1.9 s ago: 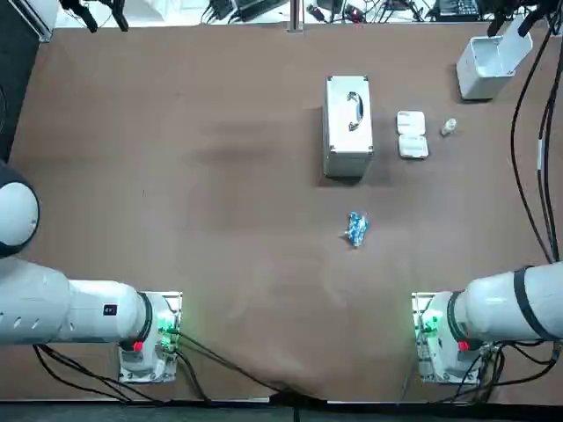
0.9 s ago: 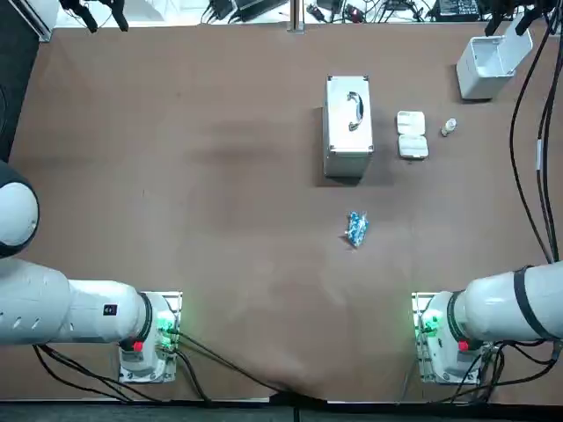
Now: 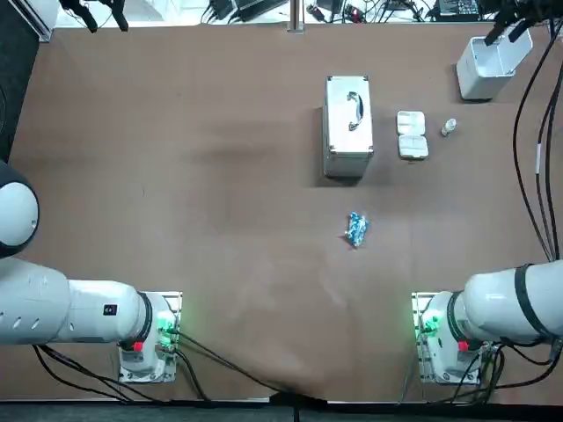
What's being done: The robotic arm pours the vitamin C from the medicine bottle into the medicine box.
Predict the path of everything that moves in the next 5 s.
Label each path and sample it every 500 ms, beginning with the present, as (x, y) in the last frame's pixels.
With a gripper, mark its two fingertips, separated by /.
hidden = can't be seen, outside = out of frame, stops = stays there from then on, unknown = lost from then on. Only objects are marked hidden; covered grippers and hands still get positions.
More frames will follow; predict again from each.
right gripper: (488, 43)/(512, 40) (482, 56)/(502, 47) (478, 83)/(492, 68) (476, 90)/(490, 74) (470, 106)/(482, 89) (459, 121)/(470, 103) (454, 128)/(464, 109) (453, 126)/(464, 106) (449, 128)/(460, 109) (446, 128)/(457, 111) (442, 129)/(454, 111)

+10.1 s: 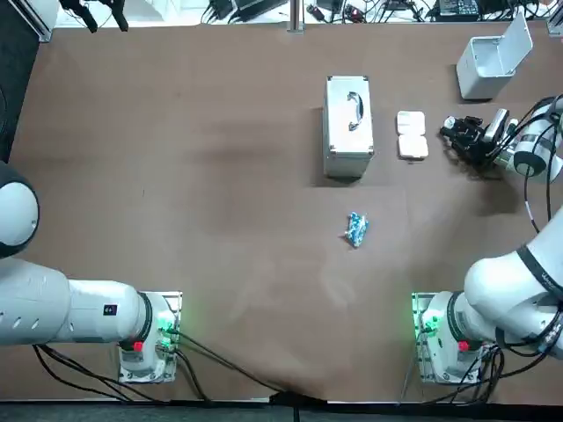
small white medicine bottle: (448, 126) (446, 121) (446, 110) (445, 100) (439, 95) (435, 92) (433, 91) (432, 90) (435, 88) (436, 86) (429, 89)
right gripper: (441, 131)/(450, 120) (439, 126)/(448, 115) (439, 116)/(449, 105) (439, 106)/(448, 94) (432, 102)/(441, 90) (428, 99)/(437, 87) (427, 98)/(435, 86) (426, 98)/(434, 85) (430, 98)/(437, 84) (432, 97)/(437, 82) (427, 99)/(431, 84)

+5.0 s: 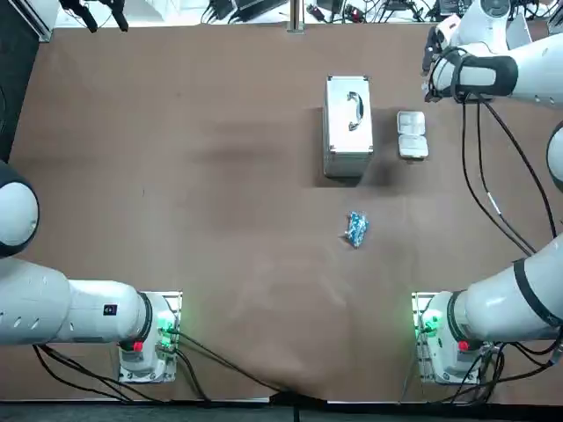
right gripper: (427, 99)/(431, 84) (430, 103)/(433, 88) (433, 107)/(436, 92) (432, 110)/(434, 96) (429, 114)/(431, 99) (428, 119)/(429, 104) (424, 118)/(425, 103) (423, 119)/(425, 104) (421, 121)/(423, 106) (417, 124)/(419, 109) (416, 127)/(418, 112)

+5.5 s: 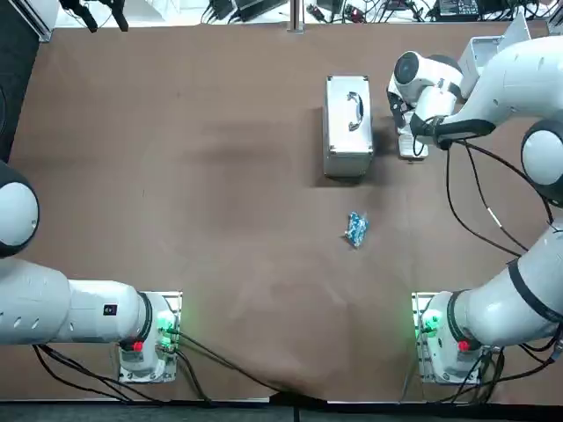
right gripper: (414, 130)/(416, 115) (413, 132)/(415, 117) (414, 131)/(416, 116) (414, 120)/(416, 105) (413, 113)/(414, 98) (412, 114)/(413, 99) (413, 106)/(414, 91) (423, 103)/(425, 88) (433, 99)/(435, 84) (442, 95)/(444, 80) (437, 92)/(442, 76)

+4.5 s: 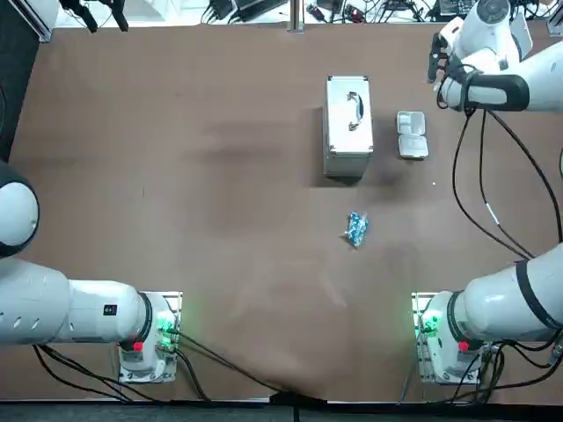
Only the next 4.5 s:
small white medicine bottle: hidden (440, 80) (437, 79) (443, 84) (449, 90) (455, 97) (457, 112) (455, 127) (452, 132) (452, 133)
right gripper: (442, 95)/(444, 80) (437, 92)/(442, 76) (434, 90)/(440, 75) (439, 94)/(446, 80) (444, 98)/(452, 85) (448, 104)/(458, 91) (450, 119)/(461, 106) (448, 134)/(459, 122) (445, 138)/(456, 127) (444, 139)/(455, 127)

